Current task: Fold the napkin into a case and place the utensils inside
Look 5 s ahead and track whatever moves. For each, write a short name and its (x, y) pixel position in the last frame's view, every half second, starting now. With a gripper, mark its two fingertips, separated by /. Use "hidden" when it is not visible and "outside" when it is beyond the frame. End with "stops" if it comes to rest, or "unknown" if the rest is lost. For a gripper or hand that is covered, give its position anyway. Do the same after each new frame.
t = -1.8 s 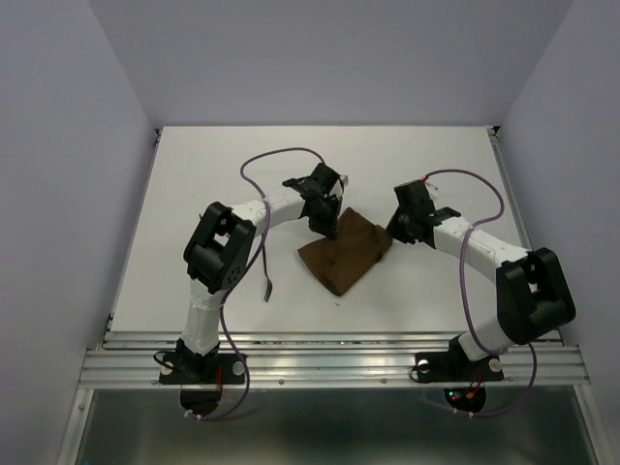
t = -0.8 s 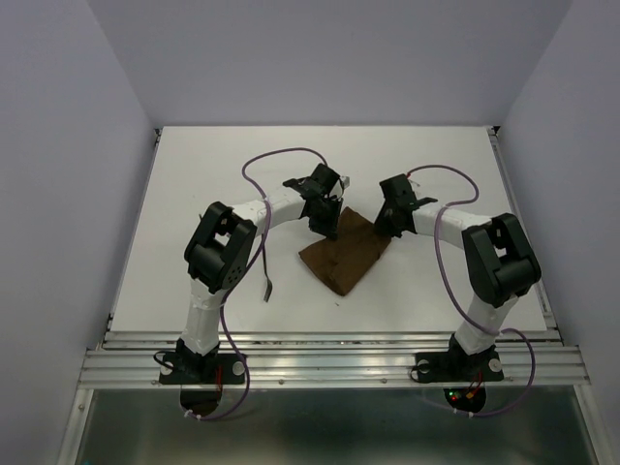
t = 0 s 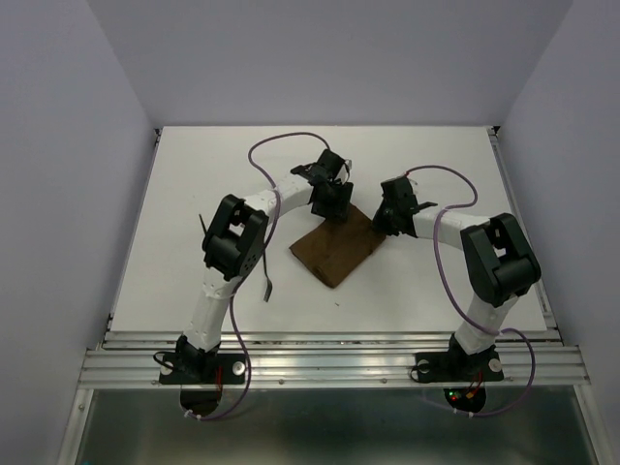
robot's left gripper: (331, 218)/(346, 220) (336, 212)/(347, 214) (344, 213)/(344, 213) (346, 204)/(346, 204) (357, 210)/(357, 210) (362, 221)/(362, 221) (364, 233)/(364, 233) stops
robot's right gripper: (374, 227)/(374, 227) (373, 227)/(373, 227) (371, 225)/(371, 225) (369, 223)/(369, 223) (368, 223)/(368, 223) (368, 223)/(368, 223) (368, 223)/(368, 223) (369, 216)/(389, 230) (369, 227)/(390, 246) (369, 221)/(384, 237) (374, 229)/(375, 231)

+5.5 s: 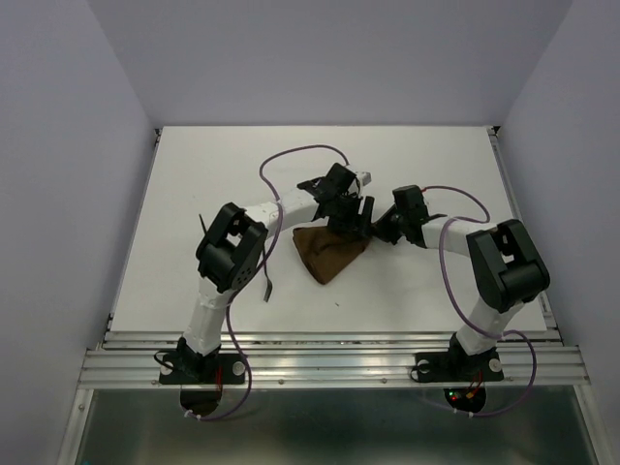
brown cloth napkin: (331, 250) (331, 250) (331, 250) (335, 251) (339, 251) (340, 252) stops
robot's left gripper: (350, 231)/(369, 235) (323, 220)/(344, 223) (295, 242)/(314, 239) (316, 243)/(317, 243) (325, 261)/(338, 263) (339, 269)/(348, 274) (333, 253)/(352, 265) (326, 215)/(326, 215) (327, 240)/(327, 240) (340, 263)/(340, 263) (344, 271)/(344, 271)
robot's right gripper: (370, 229)/(372, 231) (367, 227)/(369, 229) (367, 227)/(368, 229) (366, 226)/(367, 228) (365, 225)/(367, 227) (365, 225)/(367, 227) (366, 225)/(367, 227) (366, 225)/(367, 227) (366, 225)/(367, 227) (366, 226)/(367, 227) (361, 220)/(373, 232)

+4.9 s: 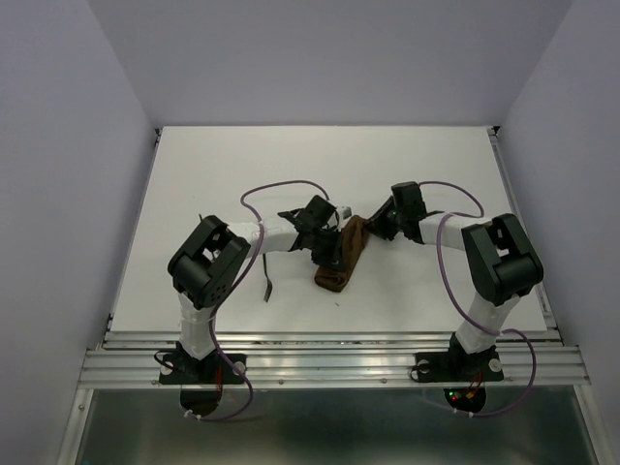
robot's left gripper: (344, 271)/(344, 271) (345, 272)/(345, 272) (346, 272)/(346, 272) (347, 273)/(347, 273) (348, 273)/(348, 273) (348, 264)/(348, 264) (350, 287)/(350, 287) (349, 282)/(349, 282) (338, 258)/(338, 258) (336, 274)/(336, 274) (341, 254)/(341, 254)
robot's right gripper: (364, 224)/(368, 228) (366, 234)/(383, 249) (372, 242)/(388, 257) (357, 256)/(373, 271) (356, 255)/(359, 258) (358, 251)/(358, 251) (357, 249)/(357, 249) (358, 249)/(358, 249) (358, 248)/(358, 248) (354, 247)/(359, 250) (363, 237)/(380, 244)

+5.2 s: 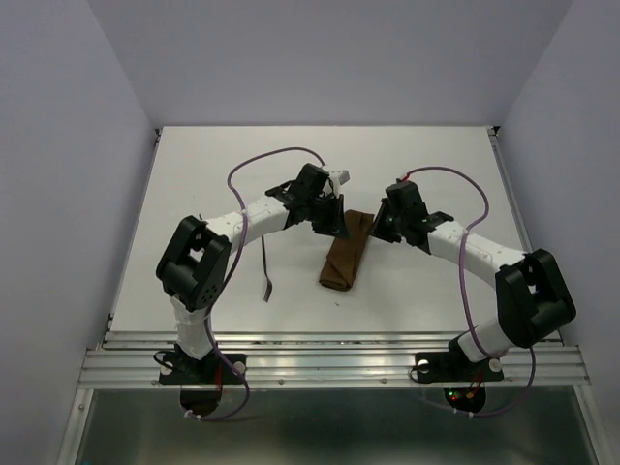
robot's left gripper: (347, 236)/(347, 236) (348, 228)/(348, 228) (347, 228)/(347, 228) (355, 211)/(361, 211) (351, 224)/(369, 227) (352, 223)/(369, 227) (360, 224)/(368, 226) (357, 222)/(370, 225) (364, 222)/(367, 223) stops
robot's right gripper: (369, 231)/(371, 231) (358, 220)/(358, 220) (363, 224)/(363, 224) (396, 201)/(397, 202) (382, 226)/(382, 226) (367, 226)/(367, 226) (366, 224)/(366, 224) (368, 224)/(368, 224) (366, 221)/(366, 221) (366, 220)/(366, 220) (367, 219)/(372, 223)

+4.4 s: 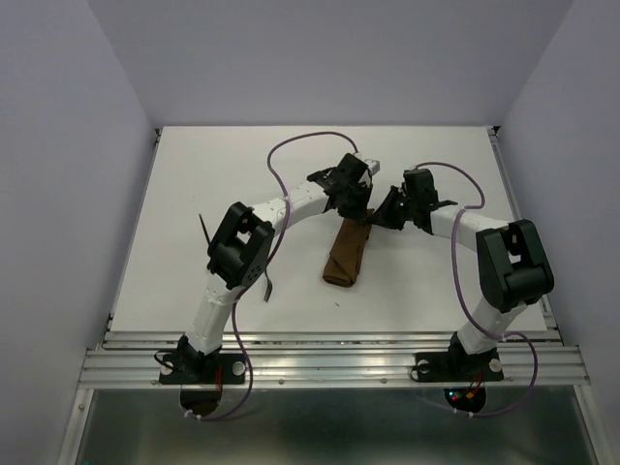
brown cloth napkin: (349, 248) (351, 251) (353, 255) (353, 261) (353, 261) (353, 261) (353, 261) (353, 261) (353, 260) (353, 260) (349, 257)
robot's left gripper: (366, 221)/(366, 221) (367, 221)/(367, 221) (371, 232)/(371, 232) (371, 237)/(376, 241) (364, 215)/(380, 223) (362, 221)/(384, 232) (371, 226)/(391, 235) (372, 237)/(382, 242) (376, 235)/(380, 237) (378, 231)/(378, 231) (366, 225)/(366, 225)
robot's right gripper: (366, 220)/(366, 220) (367, 219)/(371, 222) (386, 232)/(391, 236) (402, 253)/(407, 257) (408, 253)/(418, 261) (422, 252)/(439, 266) (421, 252)/(439, 266) (421, 252)/(439, 266) (420, 252)/(438, 266) (417, 253)/(434, 266) (386, 243)/(398, 247)

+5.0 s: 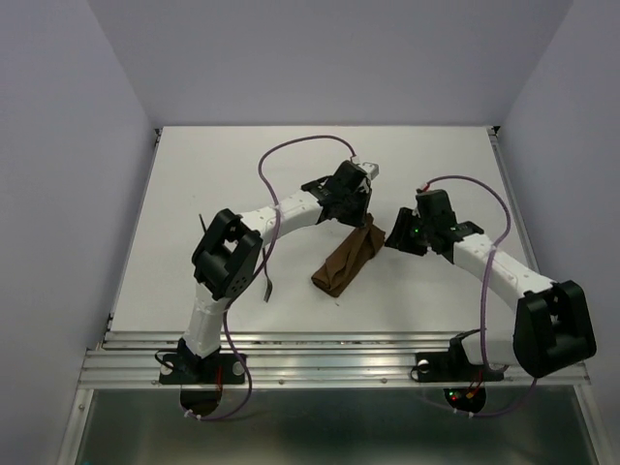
robot's left gripper: (366, 225)/(366, 225) (369, 226)/(369, 226) (366, 223)/(366, 223) (366, 223)/(366, 223) (365, 226)/(365, 226) (368, 233)/(368, 233) (367, 241)/(367, 241) (369, 247)/(369, 247) (370, 248)/(370, 248) (360, 242)/(374, 246) (362, 238)/(362, 238)
robot's right gripper: (386, 243)/(398, 247) (369, 237)/(380, 238) (373, 238)/(381, 238) (374, 240)/(378, 240) (381, 239)/(381, 239) (379, 237)/(379, 237) stops

